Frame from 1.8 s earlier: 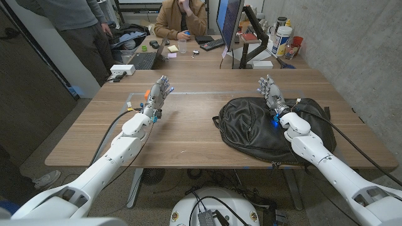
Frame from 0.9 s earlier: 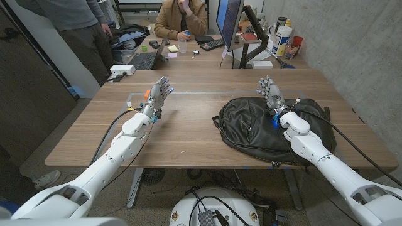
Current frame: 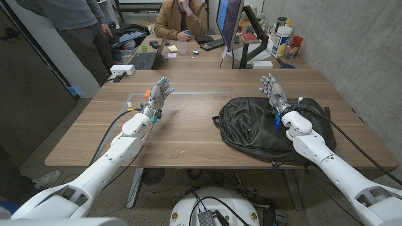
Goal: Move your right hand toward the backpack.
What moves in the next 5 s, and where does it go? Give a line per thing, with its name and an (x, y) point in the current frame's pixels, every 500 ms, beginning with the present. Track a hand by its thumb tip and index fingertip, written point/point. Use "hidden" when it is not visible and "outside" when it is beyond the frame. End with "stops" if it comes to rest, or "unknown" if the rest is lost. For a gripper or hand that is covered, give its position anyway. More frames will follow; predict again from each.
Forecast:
right robot hand: (259, 89)/(263, 77) (260, 87)/(264, 75) (261, 86)/(264, 74) (262, 84)/(265, 73) (263, 82)/(266, 71) (264, 80)/(266, 69) (265, 79)/(267, 67) (266, 77)/(268, 65) (267, 75)/(269, 63) (267, 73)/(269, 61) (268, 71)/(270, 59)
standing person's hand: (106, 33)/(111, 36) (106, 33)/(111, 36) (106, 33)/(111, 36) (106, 33)/(111, 36) (106, 33)/(111, 36) (106, 33)/(111, 37) (106, 33)/(111, 37) (104, 34)/(109, 38) (101, 35)/(106, 39) (99, 29)/(103, 33) (101, 21)/(105, 25)

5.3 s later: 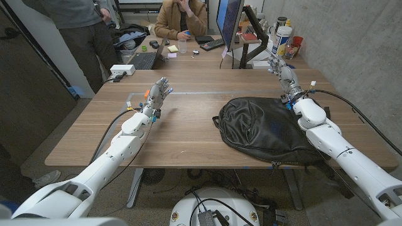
right robot hand: (269, 70)/(270, 58) (270, 68)/(271, 56) (271, 67)/(272, 54) (272, 65)/(273, 52) (271, 63)/(273, 51) (271, 62)/(273, 50) (269, 60)/(272, 49) (267, 57)/(269, 49) (264, 54)/(267, 49) (263, 53)/(265, 50) (261, 53)/(264, 50)
seated person's left hand: (187, 32)/(190, 36) (184, 30)/(187, 34) (182, 27)/(183, 32) (180, 24)/(180, 31) (179, 27)/(180, 33) (179, 28)/(182, 34) (179, 29)/(183, 35) (180, 29)/(183, 35) (180, 29)/(183, 35) stops
seated person's right hand: (180, 2)/(178, 0) (182, 10)/(179, 10) (183, 19)/(180, 20) (184, 28)/(181, 30) (185, 30)/(180, 33) (185, 30)/(181, 34) (185, 30)/(182, 34) (185, 30)/(182, 34) (184, 24)/(182, 28) (185, 30)/(180, 35) (185, 30)/(181, 35)
standing person's hand: (104, 18)/(107, 22) (105, 23)/(109, 27) (107, 27)/(111, 32) (108, 31)/(113, 36) (110, 33)/(115, 38) stops

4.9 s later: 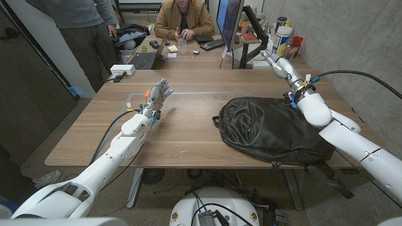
right robot hand: (261, 53)/(264, 50) (261, 54)/(263, 51) (260, 56)/(262, 54) (260, 58)/(260, 55) (258, 60)/(258, 57) (255, 63)/(254, 59) (253, 65)/(252, 60) (252, 67)/(250, 62) (250, 69)/(248, 64) (249, 71)/(247, 65) (247, 72)/(247, 67)
seated person's left hand: (178, 28)/(180, 36) (178, 28)/(181, 36) (180, 30)/(182, 36) (181, 31)/(183, 36) (181, 31)/(182, 36) (181, 31)/(182, 36) (182, 31)/(183, 36) (182, 30)/(184, 35) (173, 26)/(174, 30) (149, 17)/(145, 20) (126, 8)/(117, 10)

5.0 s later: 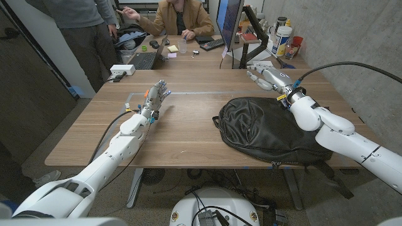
right robot hand: (247, 72)/(247, 67) (246, 74)/(245, 69) (245, 76)/(244, 71) (244, 78)/(244, 73) (244, 80)/(243, 75) (243, 82)/(243, 77) (242, 84)/(242, 79) (242, 86)/(242, 81) (241, 88)/(241, 83) (241, 90)/(242, 85) (241, 92)/(242, 86)
seated person's left hand: (126, 8)/(117, 10) (167, 6)/(166, 3) (160, 12)/(154, 9) (151, 11)/(142, 9) (141, 6)/(130, 5) (136, 2)/(123, 1) (158, 1)/(151, 0) (172, 3)/(169, 0) (170, 3)/(167, 0) (177, 6)/(175, 10) (177, 7)/(176, 11)
seated person's right hand: (185, 31)/(182, 36) (185, 31)/(182, 36) (184, 32)/(181, 37) (184, 32)/(181, 37) (183, 32)/(180, 37) (184, 30)/(181, 32) (184, 13)/(181, 8) (179, 3)/(174, 1) (181, 4)/(175, 2) (179, 6)/(170, 9) (180, 7)/(174, 10)

